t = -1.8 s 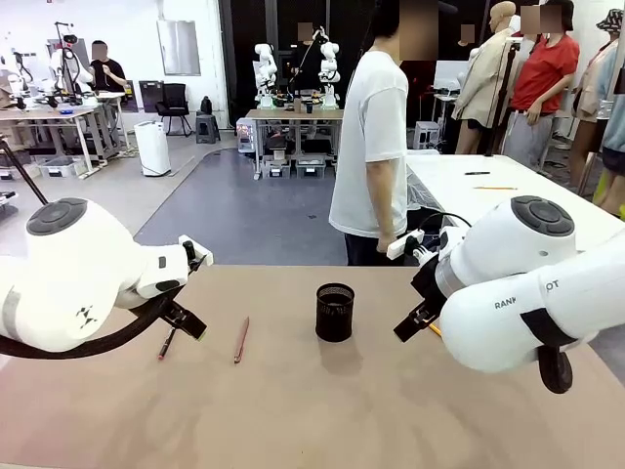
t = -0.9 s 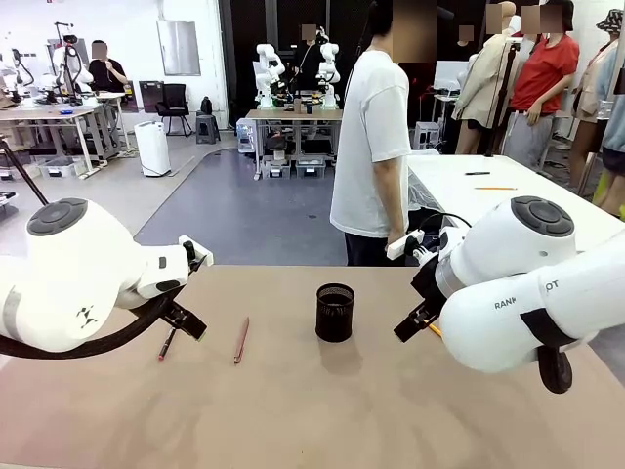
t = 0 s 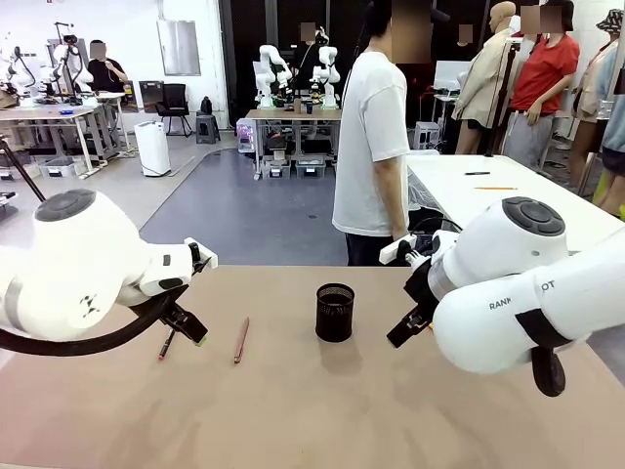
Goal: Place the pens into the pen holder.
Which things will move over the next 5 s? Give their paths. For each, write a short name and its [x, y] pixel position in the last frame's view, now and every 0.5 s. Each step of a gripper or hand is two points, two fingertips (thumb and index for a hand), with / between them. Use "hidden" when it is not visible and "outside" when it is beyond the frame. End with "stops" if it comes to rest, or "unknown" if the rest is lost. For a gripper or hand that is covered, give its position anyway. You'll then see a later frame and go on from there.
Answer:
hand on the right: outside outside outside outside outside outside outside outside outside [421, 174]/[428, 175] [454, 171]/[468, 172]
robot's left gripper: [200, 341]/[170, 319] [213, 313]/[188, 296] [179, 253]/[160, 240] [145, 216]/[126, 202] [122, 196]/[102, 182] [123, 193]/[103, 179] [123, 193]/[103, 179] [123, 193]/[103, 179] [123, 193]/[103, 179] [124, 194]/[104, 180] [157, 240]/[121, 224]
robot's right gripper: [423, 319]/[392, 342] [399, 314]/[368, 333] [414, 254]/[387, 270] [450, 197]/[426, 212] [490, 178]/[471, 192] [501, 184]/[482, 197] stops

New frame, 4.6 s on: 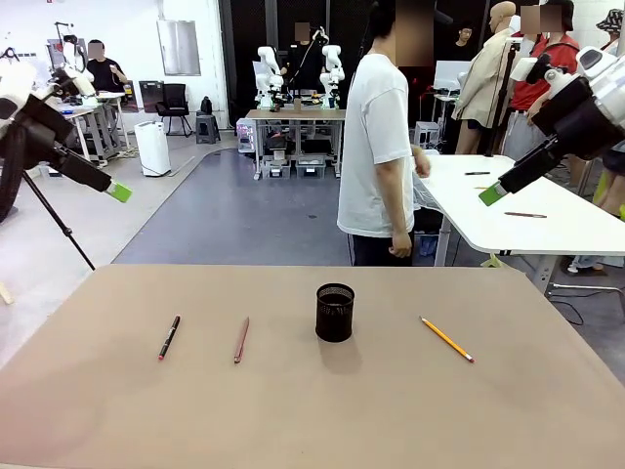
black marker pen: [478, 174] [478, 174] [476, 168] [455, 154] [440, 168] [437, 180] [435, 185] [438, 183] [437, 164] [436, 154] hidden
yellow pencil: [495, 189] [495, 189] [495, 189] [495, 189] [495, 189] [495, 189] [495, 189] [483, 171] [451, 157] [436, 153] hidden
hand on the left: [411, 250]/[402, 256] [402, 252]/[394, 257] [408, 249]/[399, 255] [445, 177]/[441, 183] [442, 174]/[439, 180] [443, 180]/[441, 187] [441, 180]/[439, 189] [442, 179]/[441, 187] [444, 161]/[443, 170] [447, 153]/[448, 162] [480, 183]/[488, 186]
hand on the right: [421, 174]/[428, 175] [462, 170]/[478, 171] [465, 169]/[478, 166] [446, 147]/[452, 154] [429, 160]/[434, 163] [447, 170]/[455, 171] [472, 183]/[480, 184] [470, 171]/[479, 172] [443, 156]/[450, 160] [432, 150]/[437, 155] outside
robot's left gripper: [128, 198]/[108, 185] [161, 253]/[122, 236] [198, 298]/[156, 281] [190, 296]/[144, 280] [213, 337]/[166, 328] [251, 326]/[208, 326] [252, 325]/[210, 326] [258, 321]/[218, 320] [264, 326]/[226, 325] [260, 329]/[233, 327] [247, 329]/[238, 328]

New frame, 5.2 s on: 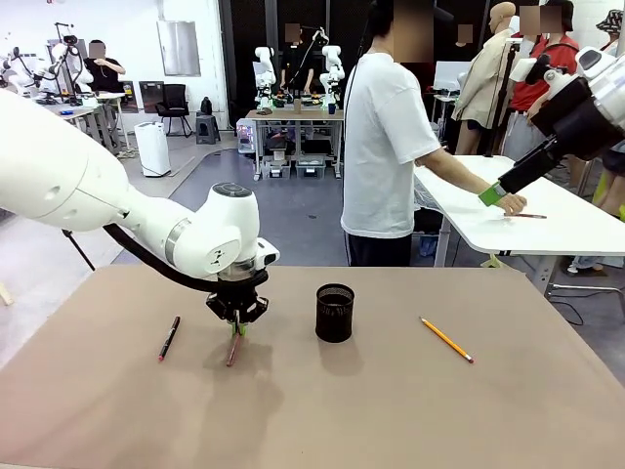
dark pink pen: [235, 342] [284, 311] [311, 244] [347, 226] [355, 225] [344, 235] [335, 246] [338, 247] [300, 218] [270, 193] [244, 171]
black marker pen: hidden [435, 149] [436, 148] [436, 149] [429, 153] [418, 159] [400, 166] [378, 176] [349, 198] [335, 236] [330, 284]
yellow pencil: hidden [432, 153] [436, 149] [436, 150] [430, 154] [419, 159] [400, 167] [381, 176] [391, 191] [399, 199] [405, 202]
dark pink pen: [525, 215] [510, 198] [433, 157] [432, 158] [426, 160] [418, 162] [400, 169] [381, 178] [393, 192] [402, 200] [407, 203]
hand on the left: [512, 213]/[523, 209] [501, 199]/[505, 204] [436, 157]/[434, 166] [433, 160]/[431, 170] [429, 160]/[429, 169] [426, 157]/[427, 166] [407, 164]/[409, 171] [382, 171]/[384, 179] [346, 185]/[345, 193] [330, 222]/[328, 230] [329, 275]/[325, 281]
hand on the right: outside outside [436, 149]/[439, 154] [437, 150]/[440, 156] [432, 152]/[435, 157] [422, 153]/[427, 158] [403, 160]/[405, 168] [384, 174]/[381, 187] [391, 186]/[386, 196] [397, 193]/[392, 202] [403, 197]/[399, 206]
robot's left gripper: [242, 332]/[238, 331] [285, 305]/[281, 306] [307, 228]/[303, 230] [348, 195]/[344, 197] [389, 198]/[385, 199] [354, 217]/[351, 216] [343, 229]/[340, 228] [346, 230]/[344, 229] [312, 203]/[311, 202] [276, 175]/[275, 173] [255, 161]/[254, 159]

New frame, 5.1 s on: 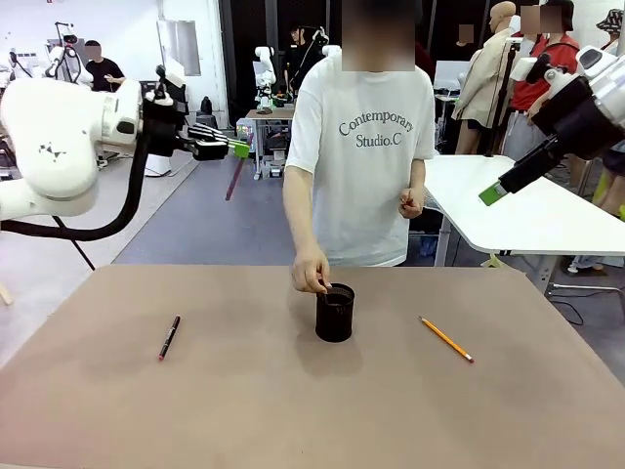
dark pink pen: [239, 167] [225, 159] [213, 152] [213, 152] [213, 152] [213, 152] [213, 152] [213, 152] [213, 152] [217, 155] [223, 159]
yellow pencil: [406, 202] [386, 207] [360, 212] [348, 240] [336, 267] [323, 295] stops
dark pink pen: [408, 203] [393, 208] [373, 213] [370, 216] [367, 219] [363, 222] [320, 242] [329, 295] [331, 302] stops
hand on the left: [329, 285]/[324, 291] [339, 250]/[337, 256] [352, 205]/[355, 211] [355, 209]/[357, 216] [358, 213]/[359, 220] [361, 217]/[361, 225] [310, 219]/[305, 226] [337, 231]/[327, 234] [314, 255]/[305, 259] outside outside
hand on the right: [404, 197]/[400, 207] [388, 203]/[382, 213] [369, 208]/[361, 219] [369, 212]/[362, 221] [368, 215]/[362, 224] [368, 219]/[362, 227] [395, 255]/[406, 265] [418, 262]/[425, 268] [424, 262]/[431, 268] outside outside
robot's left gripper: [250, 157]/[250, 155] [226, 139]/[225, 137] [220, 138]/[219, 136] stops

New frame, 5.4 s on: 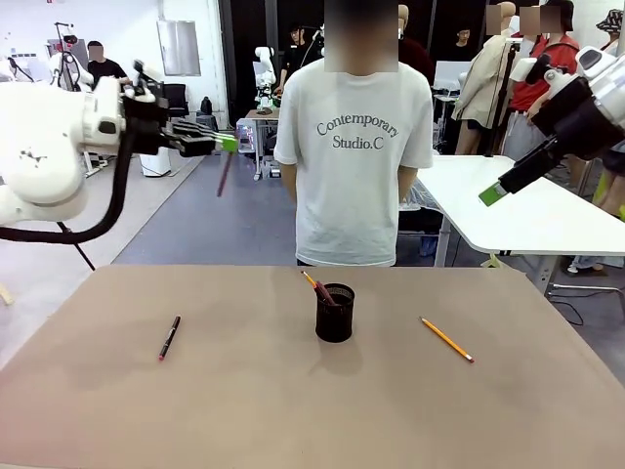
dark pink pen: [228, 162] [282, 194] [320, 199] [328, 201] [339, 234] [347, 251] [344, 261] [346, 269] [343, 282] [336, 296] [336, 296]
robot's left gripper: [240, 150]/[239, 148] [293, 182]/[293, 179] [333, 186]/[333, 184] [334, 188]/[334, 186] [347, 223]/[347, 221] [353, 239]/[353, 236] [351, 250]/[351, 247] [352, 258]/[352, 255] [353, 262]/[351, 256] [350, 266]/[347, 249] [348, 267]/[345, 246]

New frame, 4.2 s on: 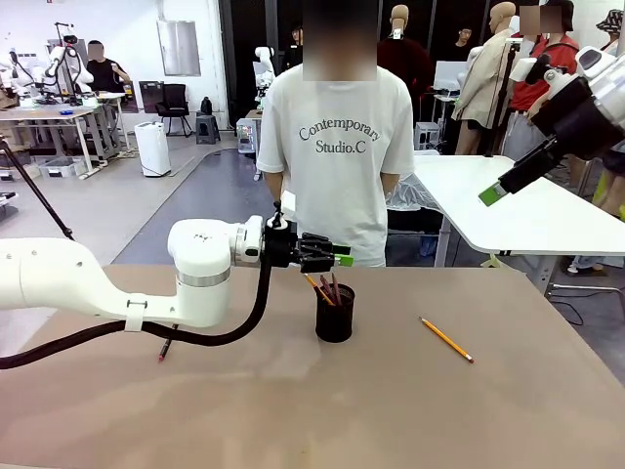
robot's left gripper: [352, 264]/[350, 253] [348, 267]/[345, 246] [348, 267]/[345, 246] [316, 258]/[320, 240] [249, 229]/[259, 217] [216, 197]/[214, 177] [157, 191]/[151, 169] [130, 185]/[136, 169] [153, 182]/[161, 168] stops

